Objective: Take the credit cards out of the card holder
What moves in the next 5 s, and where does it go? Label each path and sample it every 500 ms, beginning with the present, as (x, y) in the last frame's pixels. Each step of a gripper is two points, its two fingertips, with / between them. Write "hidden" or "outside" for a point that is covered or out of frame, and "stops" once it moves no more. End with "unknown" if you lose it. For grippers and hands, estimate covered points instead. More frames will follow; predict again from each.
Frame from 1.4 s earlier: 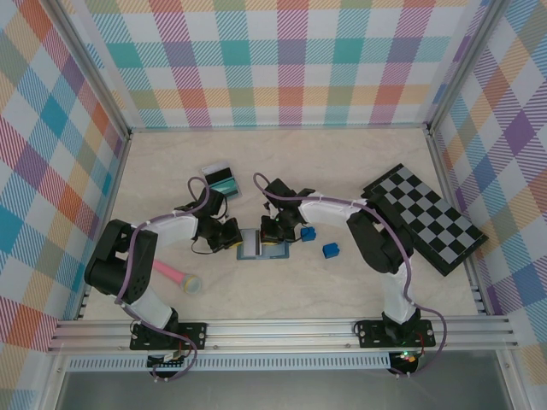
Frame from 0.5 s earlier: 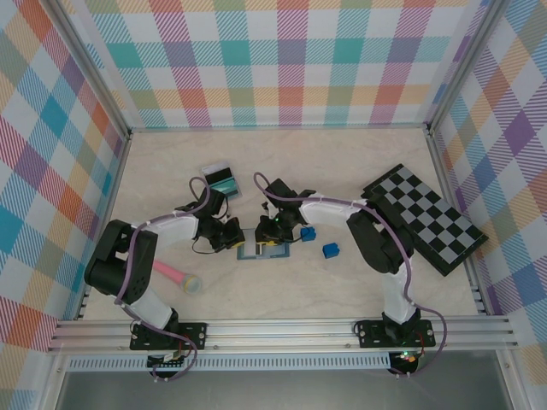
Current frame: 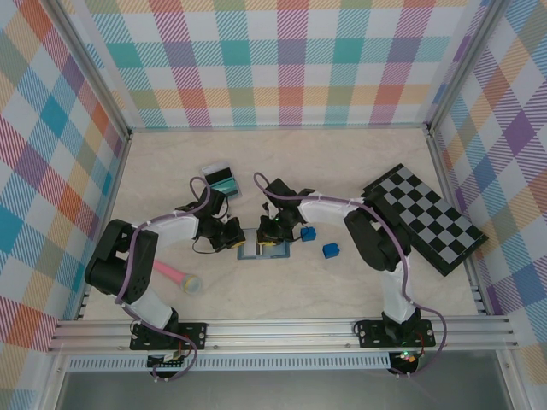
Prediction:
white card with black stripe: (253, 242) (257, 241) (261, 240) (263, 241) (263, 242) (266, 242) (268, 237) (263, 226) (259, 219) (249, 209) (234, 195)
robot's left gripper: (244, 242)/(244, 242) (243, 242)/(244, 242) (238, 240)/(241, 239) (235, 234)/(245, 228) (251, 240)/(253, 239) (249, 240)/(250, 240) (242, 238)/(251, 232) (246, 233)/(258, 216) (256, 218)/(261, 207) (259, 212)/(259, 212) (243, 210)/(243, 210)
robot's right gripper: (259, 243)/(262, 244) (267, 242)/(267, 242) (267, 242)/(268, 242) (274, 240)/(274, 240) (270, 243)/(271, 243) (274, 242)/(274, 242) (275, 233)/(275, 233) (270, 225)/(270, 225) (267, 217)/(267, 218) (269, 217)/(269, 217) (279, 216)/(299, 223)

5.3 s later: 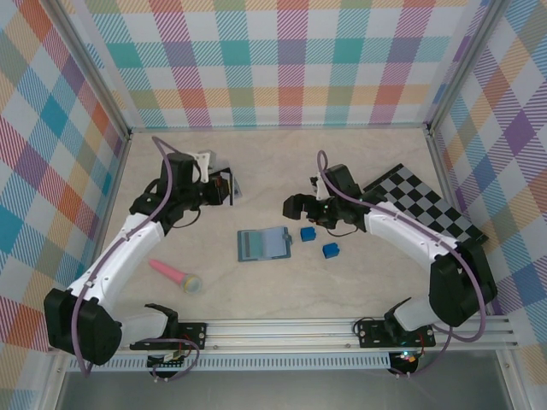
white card with black stripe: (226, 186) (218, 168) (211, 155) (212, 159) (213, 163) stops
robot's left gripper: (227, 186)/(227, 186) (208, 157)/(208, 157) (214, 155)/(214, 155) (216, 162)/(216, 162) (213, 165)/(213, 165) (211, 159)/(214, 163) (209, 143)/(216, 148) (185, 155)/(205, 153) (173, 191)/(198, 177) (192, 227)/(210, 211) (219, 243)/(227, 236)
robot's right gripper: (285, 212)/(309, 219) (289, 216)/(313, 223) (284, 212)/(308, 219) (276, 206)/(300, 214) (273, 206)/(296, 214) (271, 204)/(294, 213) (269, 207)/(293, 214) (249, 236)/(270, 235) (246, 239)/(265, 235) (253, 245)/(269, 240) (257, 244)/(267, 242)

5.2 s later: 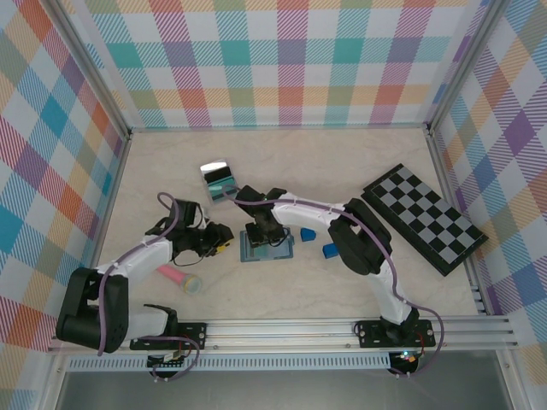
blue card holder: (267, 244) (267, 244) (267, 244) (267, 244) (267, 244) (268, 244) (269, 244) (270, 244) (271, 244) (267, 244) (252, 245)
robot's left gripper: (229, 243)/(234, 238) (243, 245)/(245, 243) (247, 243)/(250, 241) (245, 245)/(248, 243) (246, 245)/(249, 243) (249, 244)/(251, 243) (249, 243)/(249, 243) (249, 243)/(249, 243) (254, 242)/(261, 237) (254, 238)/(254, 238) (244, 239)/(253, 235)
robot's right gripper: (257, 244)/(267, 242) (259, 244)/(266, 243) (260, 244)/(266, 243) (260, 244)/(266, 243) (260, 244)/(265, 243) (261, 244)/(266, 243) (260, 243)/(267, 242) (257, 230)/(272, 231) (266, 227)/(281, 230) (270, 225)/(285, 228) (271, 224)/(286, 227)

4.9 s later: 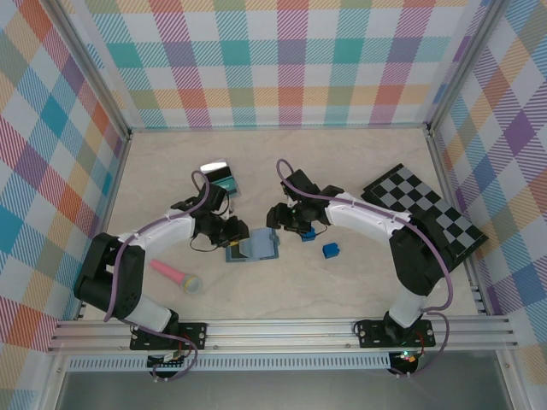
teal credit card: (255, 243) (257, 243) (258, 244) (260, 244) (260, 244) (260, 244) (260, 244) (260, 244) (258, 243) (246, 243) (237, 237)
robot's left gripper: (242, 240)/(248, 238) (254, 236)/(265, 226) (238, 232)/(249, 220) (241, 240)/(247, 234) (247, 243)/(250, 240) (248, 244)/(251, 241) (250, 244)/(251, 242) (251, 242)/(253, 241) (249, 242)/(249, 242) (239, 240)/(239, 240) (231, 232)/(231, 232)
robot's right gripper: (271, 224)/(286, 227) (274, 225)/(289, 228) (267, 227)/(278, 228) (263, 239)/(268, 238) (266, 240)/(270, 240) (264, 242)/(269, 242) (264, 242)/(268, 242) (264, 243)/(268, 242) (264, 242)/(269, 242) (262, 242)/(267, 242) (253, 233)/(262, 235)

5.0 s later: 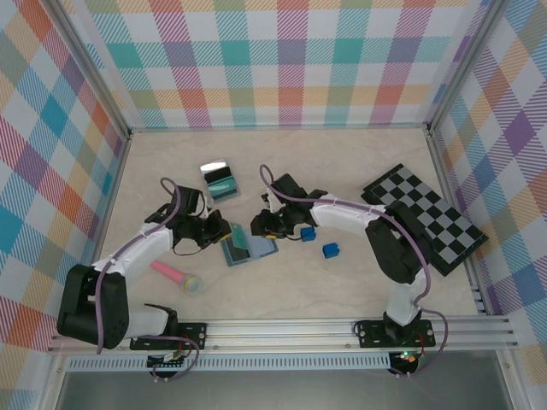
teal credit card: (237, 237) (243, 223) (248, 213) (246, 215) (233, 210) (221, 192) (221, 177) (223, 178) (222, 183) stops
robot's left gripper: (230, 232)/(230, 232) (241, 215)/(241, 215) (242, 208)/(242, 207) (244, 211)/(244, 211) (232, 214)/(232, 214) (216, 190)/(216, 190) (222, 170)/(222, 170) (224, 181)/(224, 181) (223, 179)/(223, 179) (220, 174)/(224, 182) (213, 156)/(222, 164)
robot's right gripper: (253, 233)/(262, 235) (253, 220)/(260, 226) (251, 216)/(254, 219) (249, 216)/(252, 219) (258, 215)/(272, 223) (281, 209)/(305, 214) (287, 211)/(312, 216) (290, 215)/(315, 220) (289, 215)/(313, 221) (289, 218)/(313, 224) (277, 220)/(303, 223)

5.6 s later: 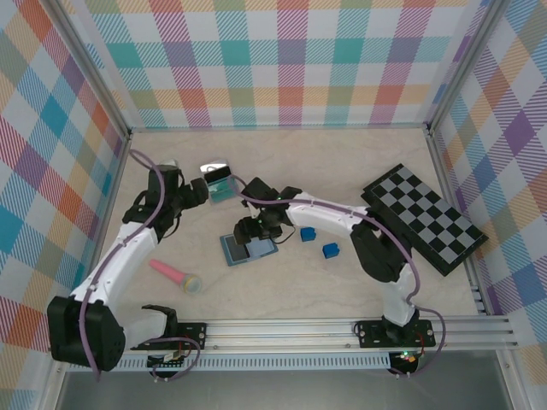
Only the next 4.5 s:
blue card holder: (249, 244) (256, 244) (264, 244) (270, 244) stops
robot's left gripper: (172, 194)/(199, 186) (177, 221)/(204, 207) (193, 232)/(215, 219) (222, 237)/(230, 231) (242, 244)/(245, 242) (249, 242)/(249, 242) stops
robot's right gripper: (241, 239)/(260, 235) (235, 240)/(253, 238) (251, 238)/(270, 238) (254, 234)/(271, 235) (257, 238)/(265, 239) (261, 239)/(266, 240) (263, 243)/(267, 243) stops

